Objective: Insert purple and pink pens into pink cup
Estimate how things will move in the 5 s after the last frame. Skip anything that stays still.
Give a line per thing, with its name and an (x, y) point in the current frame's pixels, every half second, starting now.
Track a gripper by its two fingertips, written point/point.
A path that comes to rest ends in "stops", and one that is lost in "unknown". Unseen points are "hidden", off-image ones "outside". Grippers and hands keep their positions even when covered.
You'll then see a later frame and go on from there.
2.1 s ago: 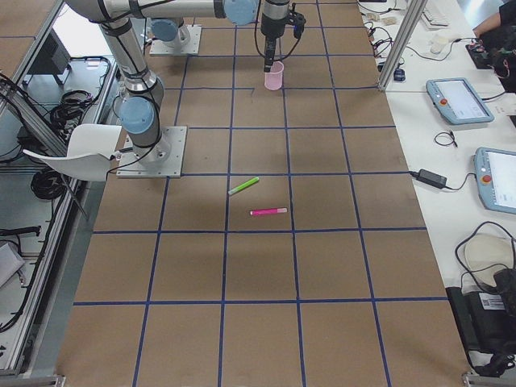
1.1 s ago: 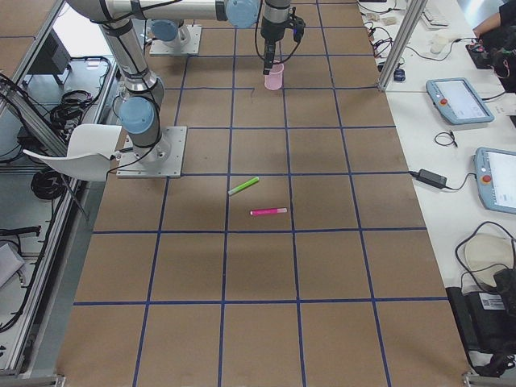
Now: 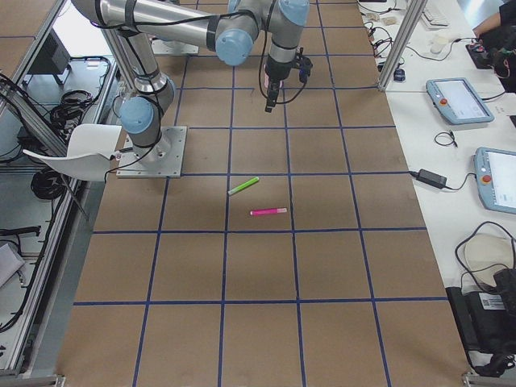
pink pen: (268, 211) (268, 211) (268, 211) (268, 211) (268, 211) (268, 211) (268, 212) (270, 205) (286, 135) (282, 109) (279, 83)
robot's left gripper: outside outside outside/(260, 5) (261, 3)/(265, 12) (260, 7)/(265, 16) (257, 11)/(262, 19) (257, 13)/(261, 21) (253, 16)/(257, 24) (253, 19)/(256, 24) stops
robot's right gripper: (270, 102)/(269, 120) (264, 155)/(266, 177) (262, 186)/(263, 208) (261, 195)/(260, 217) (260, 199)/(258, 219) (260, 202)/(257, 218) (258, 209)/(258, 213) (264, 198)/(263, 202) (276, 136)/(277, 139) (278, 95)/(281, 96) (274, 77)/(278, 78)

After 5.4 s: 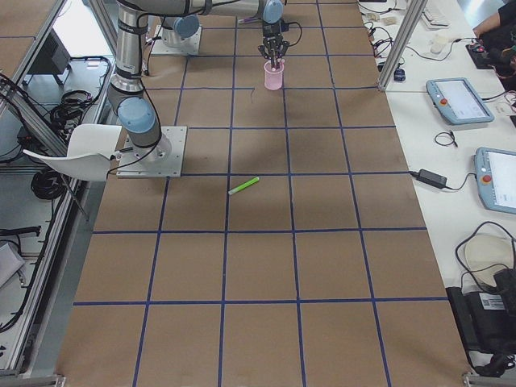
purple pen: (249, 20) hidden hidden hidden hidden hidden hidden hidden hidden hidden (283, 54)
robot's left gripper: (258, 19)/(259, 20) (264, 6)/(265, 8) outside outside outside outside outside (284, 6)/(284, 8) (292, 27)/(292, 29) (295, 40)/(295, 42) (293, 47)/(292, 49)
robot's right gripper: (274, 69)/(277, 69) (269, 65)/(272, 64) (265, 67)/(269, 66) (264, 71)/(268, 70) (261, 69)/(273, 67) (266, 65)/(285, 62) (277, 67)/(294, 71) (280, 72)/(288, 84) (278, 60)/(281, 76) (272, 53)/(270, 69) (269, 53)/(268, 69)

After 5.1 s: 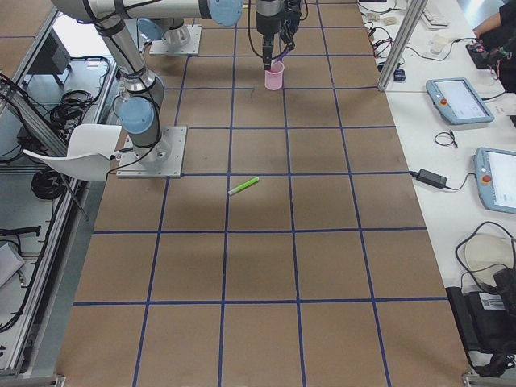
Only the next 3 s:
purple pen: (283, 54) (282, 56) (279, 63) (276, 69) (274, 73) stops
robot's left gripper: (292, 48)/(292, 50) (289, 51)/(288, 53) (289, 51)/(288, 53) (290, 46)/(288, 54) (295, 21)/(291, 31) outside outside

